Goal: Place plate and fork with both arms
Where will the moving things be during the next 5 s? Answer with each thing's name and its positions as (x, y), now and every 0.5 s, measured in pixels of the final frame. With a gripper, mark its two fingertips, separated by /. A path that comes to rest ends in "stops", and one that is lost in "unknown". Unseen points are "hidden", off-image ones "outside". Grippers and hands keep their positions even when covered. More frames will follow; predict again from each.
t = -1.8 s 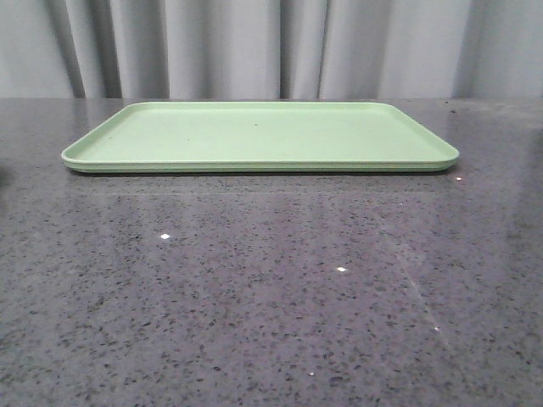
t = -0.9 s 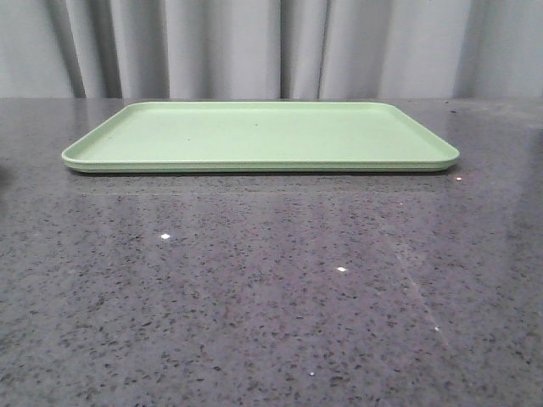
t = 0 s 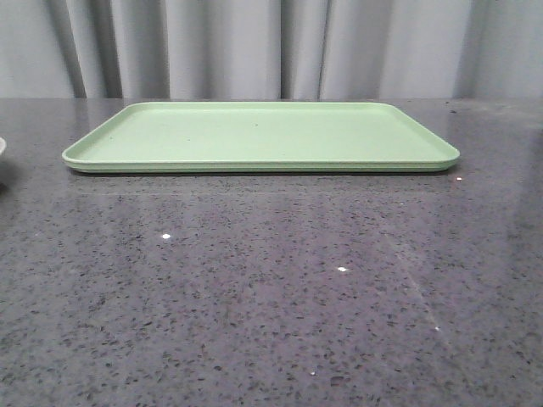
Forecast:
cream round plate: (2, 147) (9, 154) (14, 98) (24, 40) (69, 21) (178, 31) (226, 83) (242, 112) (243, 123) (243, 127) (243, 127)
yellow plastic fork: hidden (1, 148) (1, 92) (15, 29) (92, 6) (217, 19) (258, 80) (271, 112) (272, 121) stops
light blue spoon: hidden hidden hidden (3, 5) (57, 9) (176, 24) (220, 80) (235, 109) (236, 120) stops
left gripper: outside outside outside outside (0, 44)/(13, 35) (80, 52)/(101, 45) (138, 96)/(153, 89) (158, 122)/(171, 116) (161, 134)/(173, 127) (158, 139)/(177, 128) (139, 121)/(177, 101)

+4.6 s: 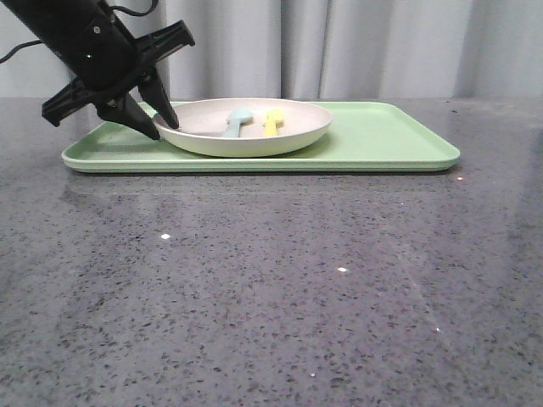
left gripper: (158, 139)/(177, 128) (134, 117)/(177, 94) (7, 53)/(63, 41) outside outside outside outside outside outside outside outside
right gripper: outside outside outside outside outside outside outside outside (318, 4)/(378, 8) (271, 45)/(326, 44) (255, 97)/(307, 95)

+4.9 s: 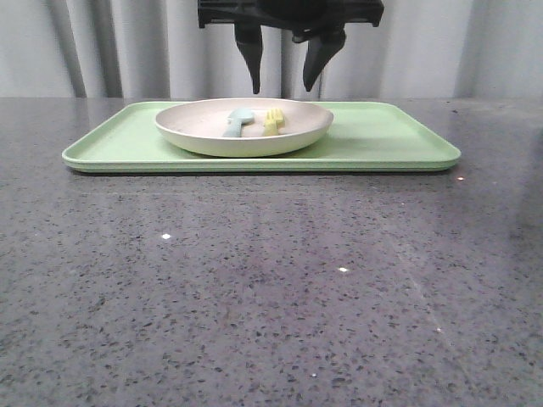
yellow plastic fork: (272, 125) (272, 125) (272, 125) (272, 125) (273, 123) (275, 117) (278, 111) (284, 89) (313, 50) (368, 49) (389, 80)
right gripper: (256, 93)/(308, 91) (252, 114)/(302, 111) (251, 129)/(300, 125) (256, 133)/(295, 130) (260, 134)/(291, 132) (263, 127)/(290, 124) (266, 120)/(288, 117) (272, 98)/(293, 95) (301, 58)/(322, 54) (356, 57)/(377, 52) (378, 88)/(399, 84)

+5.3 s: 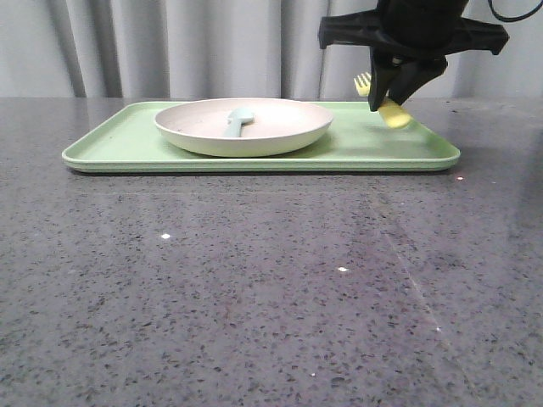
yellow plastic fork: (384, 103) (380, 115) (377, 127) (375, 138) stops
right gripper: (373, 111)/(394, 107) (370, 123)/(391, 119) (367, 136)/(388, 132) (363, 146)/(387, 142) (362, 124)/(403, 121) (391, 36)/(435, 32) outside outside outside outside outside

